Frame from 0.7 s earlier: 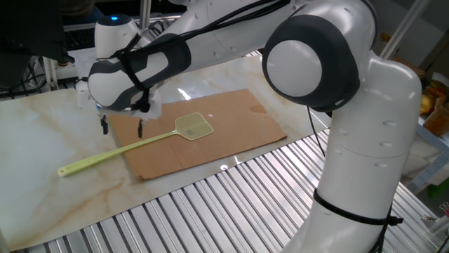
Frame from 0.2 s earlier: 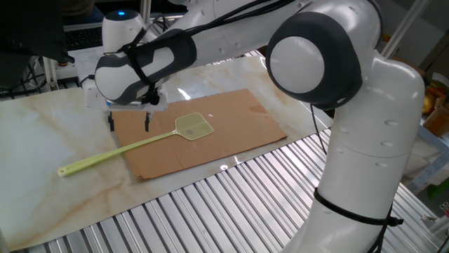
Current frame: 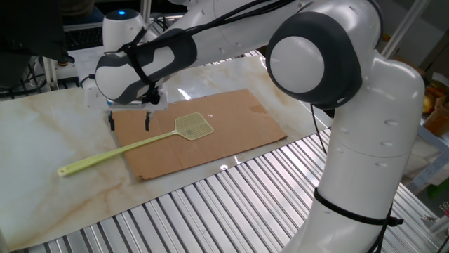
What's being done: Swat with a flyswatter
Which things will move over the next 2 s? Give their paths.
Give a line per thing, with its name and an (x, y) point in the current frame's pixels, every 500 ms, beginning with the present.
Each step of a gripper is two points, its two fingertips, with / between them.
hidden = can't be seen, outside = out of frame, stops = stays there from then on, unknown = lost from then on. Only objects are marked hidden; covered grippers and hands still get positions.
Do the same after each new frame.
gripper: (146, 129)/(116, 130) (149, 127)/(119, 128) (153, 123)/(124, 126) (155, 122)/(127, 125) (160, 118)/(132, 122)

